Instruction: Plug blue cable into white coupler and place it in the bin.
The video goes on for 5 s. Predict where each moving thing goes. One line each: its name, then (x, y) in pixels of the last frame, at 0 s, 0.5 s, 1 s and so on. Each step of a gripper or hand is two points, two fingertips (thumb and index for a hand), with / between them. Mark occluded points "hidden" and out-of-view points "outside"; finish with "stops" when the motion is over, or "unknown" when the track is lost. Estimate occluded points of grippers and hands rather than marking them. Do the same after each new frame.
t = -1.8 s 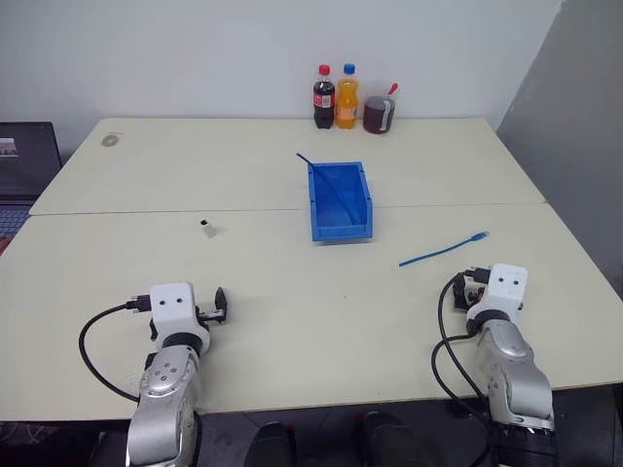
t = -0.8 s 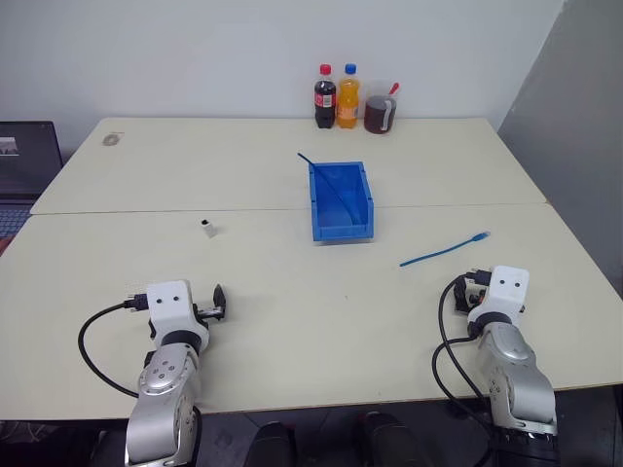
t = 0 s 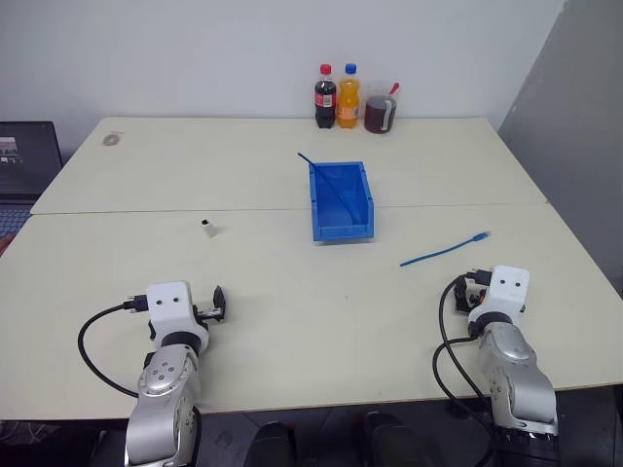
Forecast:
blue network cable: (446, 251) (446, 251) (450, 252) (453, 252) (457, 253) (458, 251) (458, 251) (469, 265) (449, 282) (341, 272) (343, 272)
white coupler: (208, 229) (208, 229) (212, 227) (216, 225) (219, 224) hidden hidden hidden (204, 224) (218, 221) (222, 223)
left gripper: (160, 295)/(219, 286) (163, 292)/(221, 283) (165, 288)/(224, 281) (168, 285)/(227, 279) (175, 277)/(233, 273) (311, 177)/(332, 221) (311, 178)/(321, 222) (308, 180)/(317, 224) (265, 271)/(283, 311) (207, 343)/(257, 353) (220, 342)/(268, 353)
right gripper: (459, 278)/(515, 284) (459, 278)/(515, 284) (462, 278)/(517, 284) (464, 277)/(518, 283) (465, 275)/(520, 282) (456, 236)/(504, 251) (461, 236)/(494, 253) (480, 247)/(490, 253) (403, 262)/(405, 258) (307, 283)/(306, 279) (320, 302)/(315, 273)
human hand: (13, 238)/(15, 233) outside outside outside outside (14, 221)/(6, 210) (35, 200)/(41, 190) (17, 225)/(20, 219) outside (19, 231)/(23, 225) (25, 232)/(29, 225)

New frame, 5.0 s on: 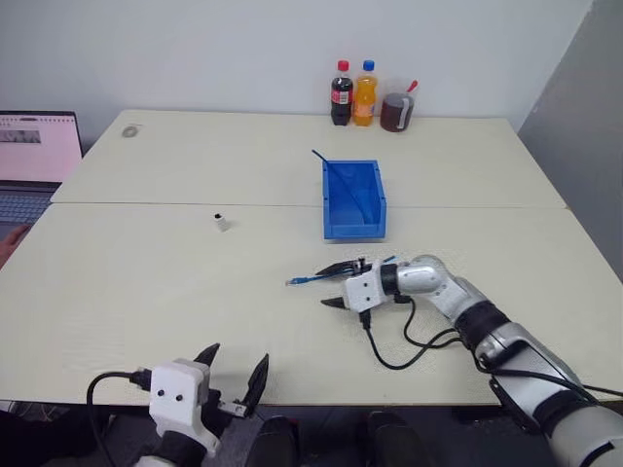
blue network cable: (343, 272) (338, 272) (335, 271) (340, 271) (344, 271) (344, 271) (344, 267) (369, 241) (396, 231) (398, 240) (401, 241)
left gripper: (220, 342)/(268, 353) (227, 326)/(272, 341) (231, 320)/(275, 335) (228, 284)/(268, 306) (250, 262)/(273, 293) (284, 266)/(287, 298) (291, 271)/(293, 284) (313, 271)/(314, 277) (338, 280)/(340, 285) (342, 290)/(345, 294) (338, 287)/(344, 294)
right gripper: (320, 302)/(315, 273) (314, 285)/(320, 255) (310, 272)/(323, 242) (318, 275)/(328, 243) (345, 292)/(353, 260) (373, 308)/(385, 277) (373, 304)/(388, 274) (358, 296)/(370, 274) (343, 289)/(348, 275) (342, 282)/(343, 275) (344, 277)/(345, 274)
human hand: (25, 232)/(29, 225) (16, 235)/(19, 230) outside (14, 227)/(8, 216) outside outside outside outside outside outside outside

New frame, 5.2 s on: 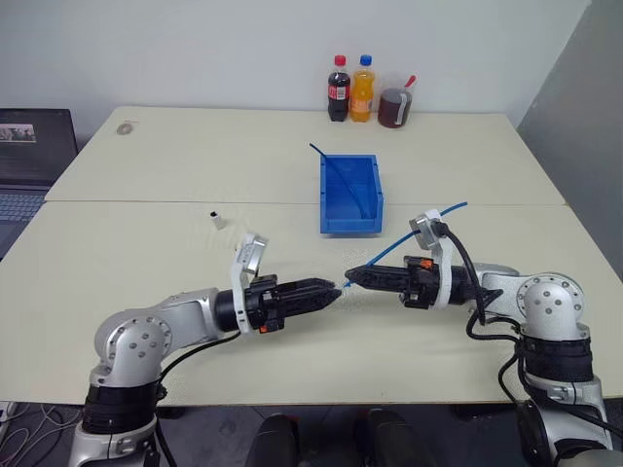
blue network cable: (402, 239) (421, 221) (424, 220) (434, 224) (441, 227) (443, 229) (445, 230) (445, 230) (443, 228) (421, 219) (384, 221)
white coupler: (218, 221) (218, 221) (213, 220) (216, 218) (214, 219) (214, 219) (215, 219) (218, 218) (234, 228) (302, 271) (331, 291)
left gripper: (335, 283)/(343, 293) (227, 244)/(263, 250) (192, 244)/(226, 246) (204, 227)/(231, 246) (197, 217)/(226, 237) (203, 214)/(234, 231) (208, 214)/(235, 227) (213, 217)/(225, 223) (230, 226)/(240, 233) (299, 265)/(304, 280) (330, 286)/(333, 301)
right gripper: (345, 275)/(346, 272) (360, 247)/(360, 243) (362, 245)/(363, 241) (370, 248)/(370, 244) (375, 250)/(375, 246) (376, 252)/(377, 248) (377, 253)/(378, 249) (378, 253)/(378, 249) (376, 253)/(376, 249) (356, 252)/(357, 248) (329, 273)/(331, 266)

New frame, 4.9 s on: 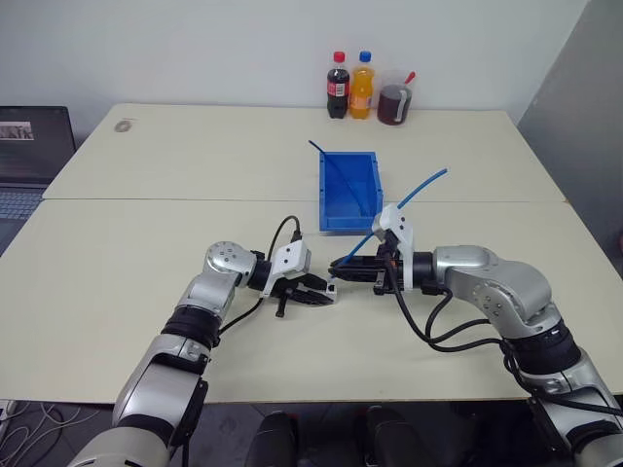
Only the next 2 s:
blue network cable: (386, 220) (380, 225) (377, 227) (371, 226) (380, 221)
left gripper: (330, 286)/(333, 301) (332, 286)/(335, 302) (332, 286)/(335, 302) (332, 283)/(334, 304) (326, 272)/(328, 300)
right gripper: (328, 271)/(330, 265) (331, 278)/(333, 270) (331, 284)/(333, 276) (330, 283)/(332, 275) (339, 274)/(341, 267)

